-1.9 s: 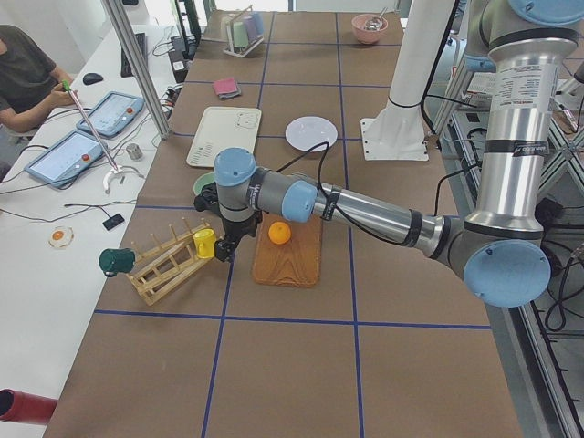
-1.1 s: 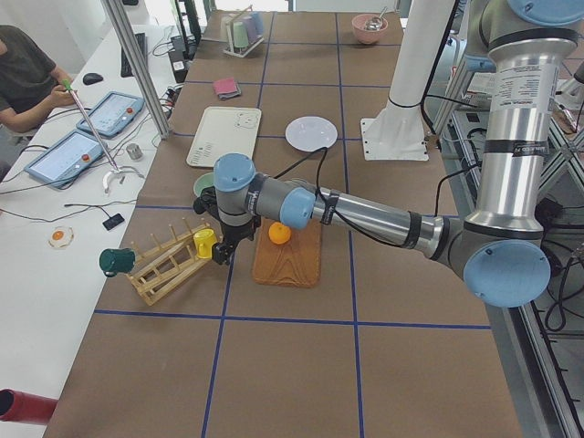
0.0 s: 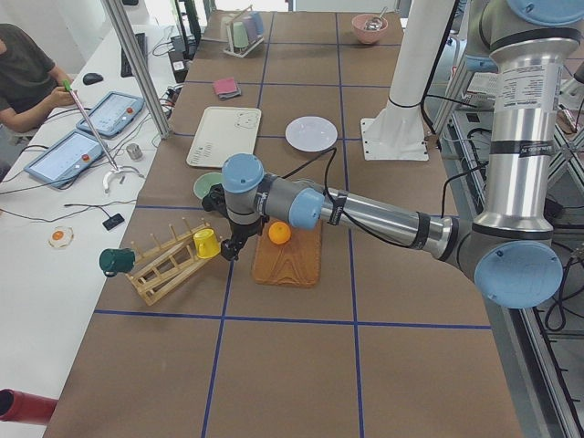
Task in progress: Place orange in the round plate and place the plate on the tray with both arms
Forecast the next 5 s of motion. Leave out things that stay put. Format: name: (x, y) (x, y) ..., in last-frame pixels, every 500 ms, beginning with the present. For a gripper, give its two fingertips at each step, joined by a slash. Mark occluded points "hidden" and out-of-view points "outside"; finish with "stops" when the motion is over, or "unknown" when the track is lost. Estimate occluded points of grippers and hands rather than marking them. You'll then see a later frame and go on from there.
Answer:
orange: (279, 233) (279, 233) (279, 233) (279, 233) (279, 233) (279, 233) (279, 233) (279, 233) (278, 221) (277, 199) (276, 176)
robot's left gripper: (235, 257)/(258, 235) (238, 257)/(260, 236) (242, 251)/(262, 229) (256, 228)/(274, 208) (276, 217)/(291, 201) (274, 229)/(289, 212) (273, 236)/(288, 219) (273, 241)/(288, 224) (273, 243)/(287, 226) (272, 238)/(284, 223) (270, 186)/(280, 172)

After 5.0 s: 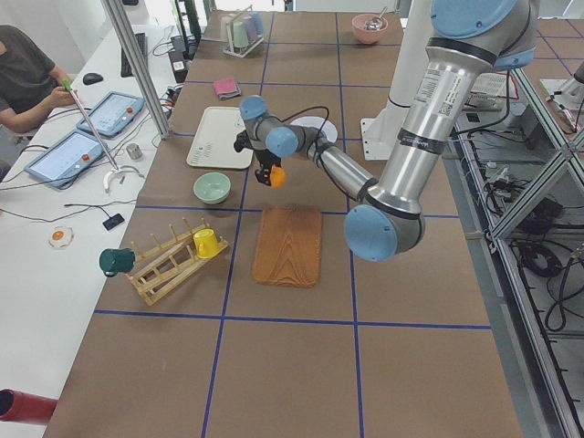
orange: (276, 176) (303, 128) (308, 127) (310, 131) (310, 132) (310, 134) (309, 135) hidden hidden (309, 135) (309, 134)
robot's left gripper: (270, 187)/(280, 173) (296, 134)/(302, 121) (306, 131)/(312, 119) (306, 138)/(313, 127) (307, 140)/(313, 129) (301, 138)/(310, 125) (291, 147)/(300, 132) (270, 170)/(283, 155) (253, 191)/(268, 175) stops
robot's right gripper: (286, 10)/(274, 6) (285, 10)/(273, 6) (285, 11)/(273, 7) (285, 12)/(273, 7) (285, 12)/(273, 7) (285, 13)/(273, 9) (283, 35)/(273, 30) (293, 65)/(285, 60) (304, 94)/(301, 91) (315, 98)/(318, 103) (316, 100)/(321, 106)

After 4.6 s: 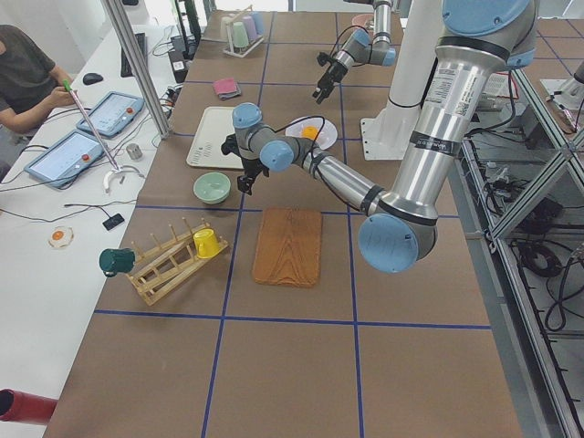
orange: (309, 135) (309, 134) (309, 133) (310, 134) (312, 135) hidden hidden hidden hidden (274, 122) (237, 119)
round white plate: (311, 133) (311, 133) (311, 133) (312, 133) (313, 134) (313, 134) (312, 133) (311, 132) (304, 125) (281, 117) (244, 116)
robot's right gripper: (315, 98)/(319, 103) (316, 102)/(321, 107) (316, 114)/(321, 118) (312, 113)/(318, 118) (312, 113)/(317, 118) (313, 118)/(318, 122) (314, 122)/(316, 124) (314, 120)/(315, 121) (308, 109)/(308, 109) (294, 97)/(295, 97) (259, 101)/(260, 102)

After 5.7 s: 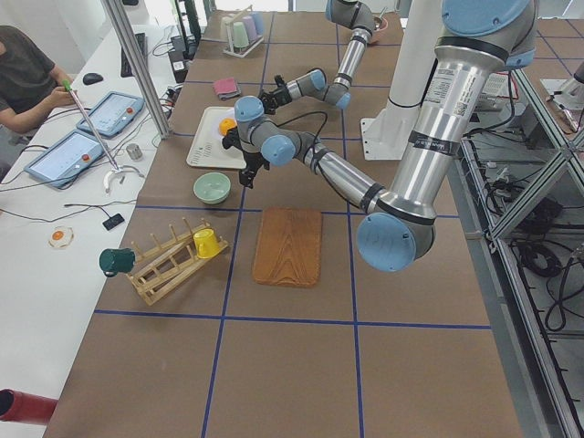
robot's left gripper: (251, 187)/(266, 170) (251, 187)/(266, 170) (251, 187)/(266, 170) (251, 187)/(266, 171) (251, 187)/(266, 171) (249, 186)/(265, 170) (237, 195)/(256, 180) (226, 233)/(249, 216) (229, 274)/(254, 254) (237, 289)/(260, 268) (239, 279)/(258, 254)
robot's right gripper: (252, 112)/(253, 112) (256, 116)/(257, 117) (257, 109)/(263, 117) (278, 99)/(283, 108) (284, 101)/(284, 102) (274, 79)/(268, 73) (273, 49)/(263, 40) (282, 28)/(273, 19) (293, 21)/(284, 15) stops

